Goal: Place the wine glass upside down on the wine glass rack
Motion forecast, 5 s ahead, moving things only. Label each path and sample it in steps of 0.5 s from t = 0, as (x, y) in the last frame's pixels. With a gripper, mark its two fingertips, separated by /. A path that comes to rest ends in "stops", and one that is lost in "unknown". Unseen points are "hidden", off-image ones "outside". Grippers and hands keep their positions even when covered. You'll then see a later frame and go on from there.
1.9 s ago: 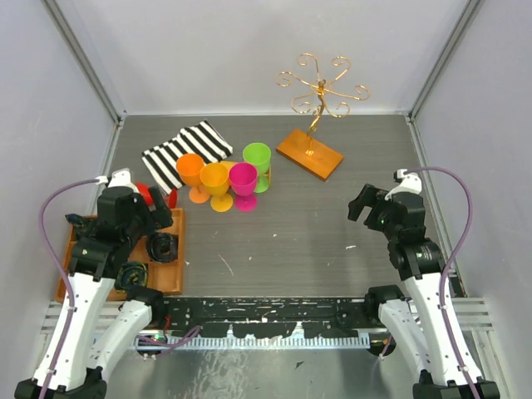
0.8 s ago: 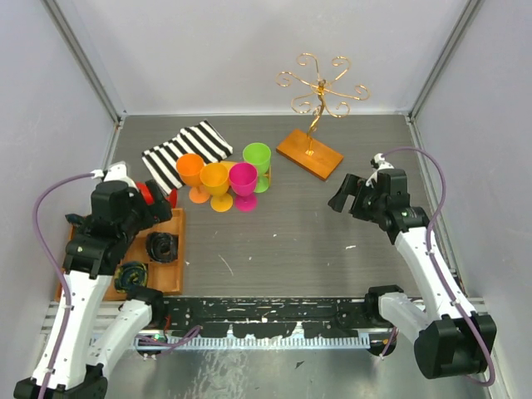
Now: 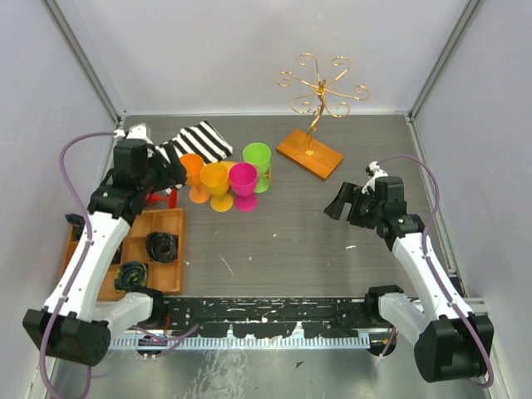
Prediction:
orange wine glass: (193, 175) (193, 175) (193, 175) (193, 175) (192, 176) (181, 175) (166, 164) (183, 160) (238, 180) (272, 191) (288, 192)
robot's left gripper: (155, 177)/(183, 169) (165, 165)/(184, 160) (172, 168)/(181, 165) (176, 170)/(180, 169) (176, 170)/(176, 170) (166, 170)/(166, 170) (139, 160)/(139, 160) (156, 159)/(156, 159) (199, 168)/(199, 168) (259, 183)/(259, 183) (273, 183)/(273, 183)
robot's right gripper: (327, 211)/(350, 217) (327, 211)/(350, 217) (328, 211)/(350, 218) (328, 211)/(350, 218) (329, 213)/(351, 220) (329, 215)/(351, 223) (340, 204)/(363, 213) (337, 192)/(360, 199) (334, 189)/(355, 191) (331, 194)/(348, 196) (327, 198)/(338, 198)

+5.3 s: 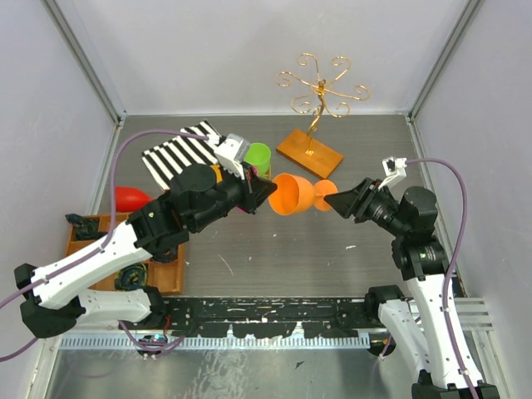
orange wine glass: (299, 194) (300, 194) (306, 188) (312, 181) (295, 201) (289, 242) (298, 259) (295, 265) (288, 263) (283, 263) (282, 263)
robot's left gripper: (275, 184)/(275, 184) (276, 183)/(276, 183) (257, 178)/(270, 184) (202, 183)/(225, 194) (191, 188)/(216, 204) (196, 188)/(220, 210) (237, 198)/(251, 227) (259, 208)/(263, 235) (276, 211)/(276, 230) (275, 218)/(276, 227) (274, 221)/(274, 228)
robot's right gripper: (326, 197)/(334, 197) (327, 196)/(329, 196) (333, 192)/(334, 192) (348, 186)/(349, 186) (330, 187)/(330, 187) (313, 215)/(314, 214) (314, 222)/(314, 222) (300, 233)/(300, 233) (295, 227)/(295, 226) (290, 228)/(289, 227) (282, 226)/(282, 226)

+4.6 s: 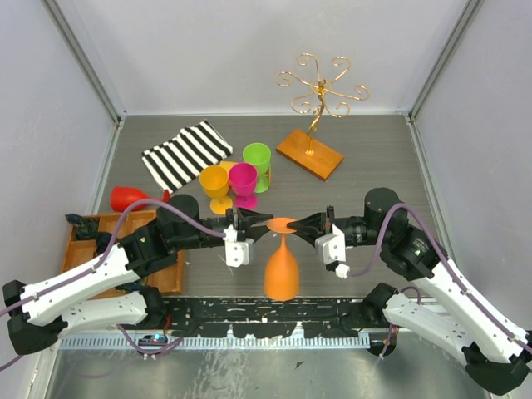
orange wine glass: (282, 263) (283, 263) (283, 263) (281, 256) (279, 251) (278, 249) (277, 247) stops
robot's left gripper: (274, 218)/(274, 226) (274, 223)/(274, 228) (273, 227)/(273, 227) (269, 219)/(269, 219) (267, 218)/(267, 218) (266, 217)/(266, 217) stops
robot's right gripper: (287, 227)/(287, 227) (282, 227)/(282, 226) (281, 228)/(281, 223) (299, 223)/(303, 207) (312, 205)/(328, 195) (299, 215)/(326, 206) (295, 215)/(310, 207) (279, 226)/(288, 216) (267, 230)/(273, 222) (264, 227)/(269, 222) (262, 227)/(265, 224)

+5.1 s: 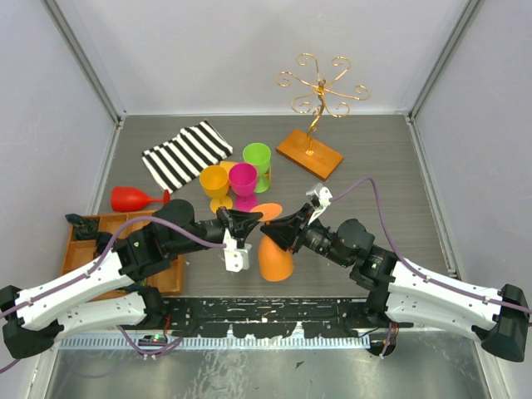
orange wine glass: (274, 247) (272, 247) (288, 242) (312, 238) (323, 241) (323, 242) (323, 243) (321, 244) stops
robot's left gripper: (263, 216)/(263, 216) (263, 211)/(264, 220) (263, 206)/(265, 223) (280, 193)/(283, 216) (284, 174)/(300, 203) (275, 168)/(300, 187) (269, 157)/(296, 175) (263, 110)/(291, 119) (269, 95)/(289, 94) (272, 88)/(285, 81) (276, 89)/(283, 81)
robot's right gripper: (262, 227)/(265, 224) (264, 225)/(267, 223) (284, 219)/(287, 217) (311, 217)/(314, 216) (324, 221)/(328, 219) (324, 221)/(328, 220) (323, 222)/(327, 221) (321, 224)/(325, 223) stops

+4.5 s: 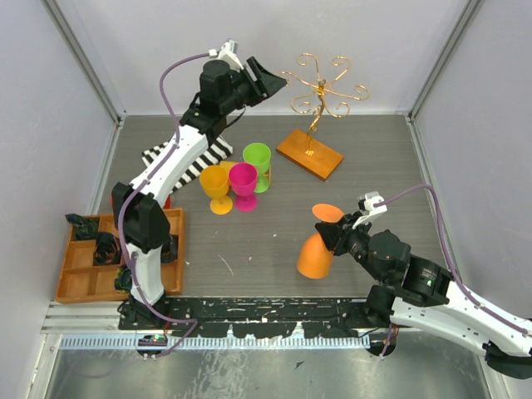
orange wine glass: (318, 245) (318, 245) (318, 245) (316, 244) (318, 242) (317, 242) (317, 241) (318, 240) (320, 234) (319, 216) (315, 189)
gold wire rack with wooden base: (315, 126) (315, 126) (315, 126) (313, 127) (311, 128) (307, 129) (302, 129) (297, 130) stops
robot's left gripper: (273, 87)/(285, 81) (276, 88)/(283, 80) (280, 79)/(280, 79) (274, 85)/(274, 85) (269, 90)/(269, 90) (263, 92)/(263, 92) (260, 86)/(260, 86) (256, 87)/(258, 84) (251, 92)/(258, 82) (240, 95)/(252, 81) (220, 114)/(237, 106)
robot's right gripper: (317, 224)/(321, 223) (317, 224)/(321, 223) (317, 224)/(321, 223) (316, 223)/(319, 222) (317, 221)/(321, 220) (316, 221)/(320, 220) (316, 220)/(320, 219) (317, 219)/(321, 218) (321, 216)/(325, 215) (320, 200)/(324, 198) (311, 174)/(316, 172)

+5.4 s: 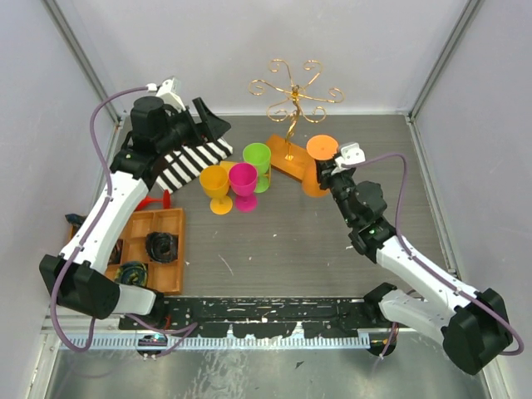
orange wine glass: (318, 168) (327, 153) (335, 139) (330, 136) (325, 133) (321, 133) (317, 132) (325, 132) (336, 131) (342, 140) (345, 150)
robot's left gripper: (208, 129)/(228, 124) (231, 127)/(253, 127) (251, 113)/(271, 111) (260, 109)/(275, 106) (265, 110)/(275, 109) (270, 110)/(276, 109) (272, 109)/(277, 108) (274, 110)/(278, 109) (270, 108)/(280, 106) (263, 108)/(280, 105) (249, 110)/(270, 110)
robot's right gripper: (318, 153)/(322, 151) (340, 130)/(345, 129) (336, 122)/(340, 121) (331, 118)/(335, 116) (324, 117)/(327, 115) (319, 117)/(322, 115) (313, 117)/(316, 114) (313, 118)/(316, 115) (333, 115)/(337, 113) (343, 120)/(347, 119) (346, 141)/(350, 140)

